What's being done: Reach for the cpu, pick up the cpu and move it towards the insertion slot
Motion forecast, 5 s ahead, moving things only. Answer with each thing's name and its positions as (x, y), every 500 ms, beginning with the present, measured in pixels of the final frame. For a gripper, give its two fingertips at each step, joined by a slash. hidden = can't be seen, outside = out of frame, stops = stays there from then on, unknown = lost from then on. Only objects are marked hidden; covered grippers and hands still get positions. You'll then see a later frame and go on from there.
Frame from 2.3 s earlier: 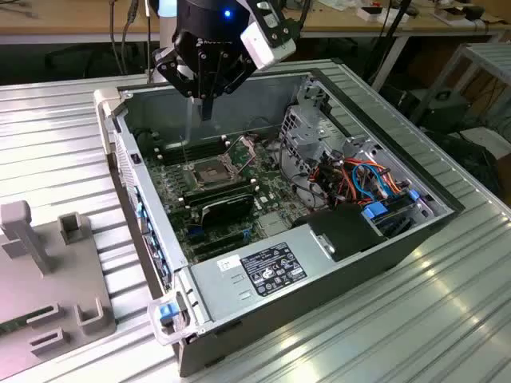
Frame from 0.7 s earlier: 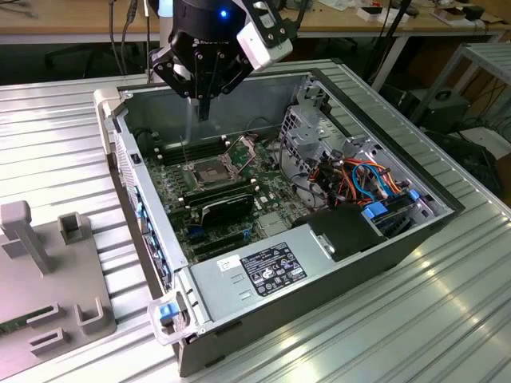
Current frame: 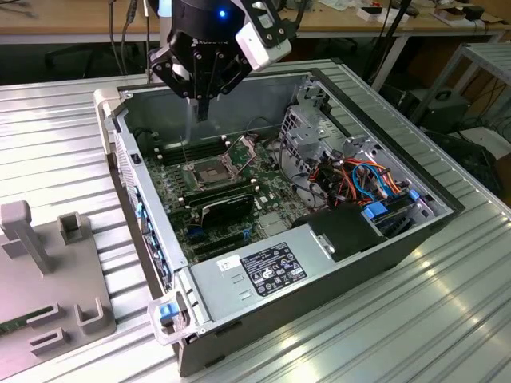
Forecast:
gripper: (199, 117)/(199, 117) (198, 117)/(198, 117) (197, 117)/(196, 117) (196, 117)/(195, 117) (194, 117)/(194, 118) (193, 118)/(193, 118) (191, 118)/(191, 118) stops

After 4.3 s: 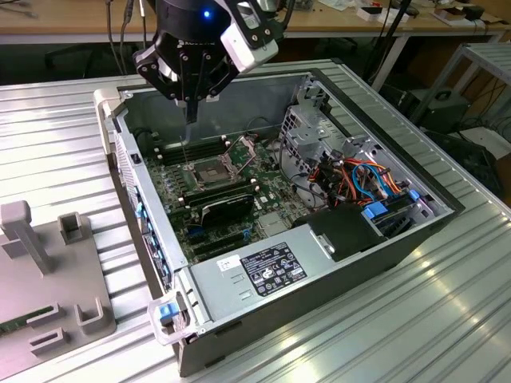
gripper: (188, 118)/(188, 118) (188, 119)/(187, 119) (187, 119)/(186, 119) (184, 119)/(184, 119) (181, 120)/(181, 120) (180, 120)/(179, 120) (178, 120)/(178, 120) (176, 120)/(176, 121) (174, 121)/(174, 121) (173, 121)/(172, 121) (169, 122)/(168, 122)

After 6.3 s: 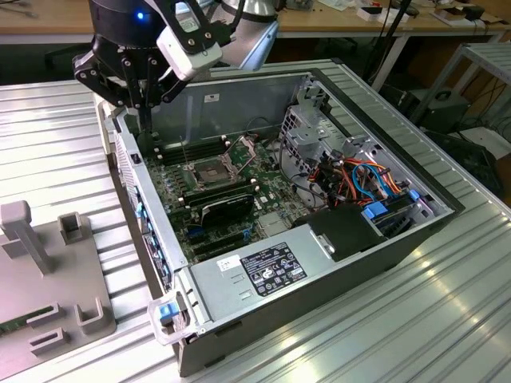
gripper: (145, 126)/(145, 126) (138, 127)/(138, 127) (134, 128)/(134, 128) (130, 129)/(129, 129) (123, 130)/(122, 130) (116, 132)/(115, 132) (110, 133)/(110, 133) (102, 134)/(102, 134) (97, 135)/(97, 135) (96, 135)/(95, 136) (89, 137)/(88, 137)

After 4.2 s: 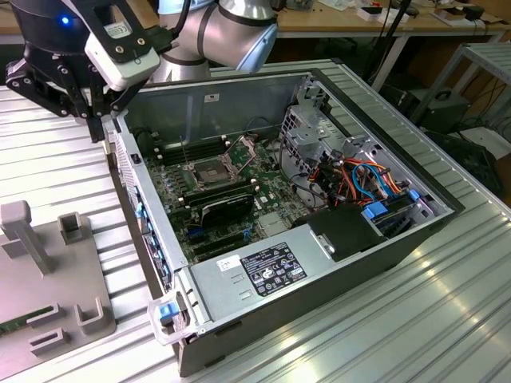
gripper: (97, 135)/(96, 135) (92, 136)/(92, 136) (85, 137)/(85, 137) (80, 139)/(80, 139) (69, 143)/(68, 143) (54, 146)/(53, 146) (28, 150)/(27, 151) (9, 154)/(9, 154) (2, 155)/(1, 155) stops

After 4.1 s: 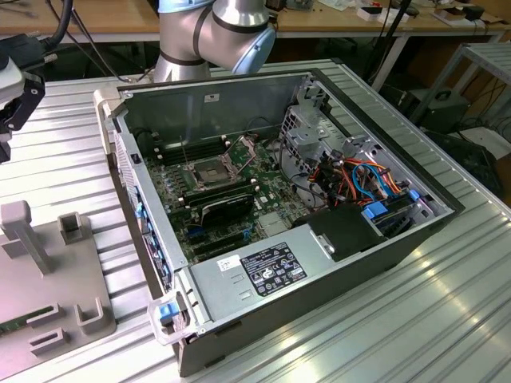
gripper: (1, 155)/(1, 155) (1, 155)/(1, 155) outside outside outside outside outside outside outside outside outside

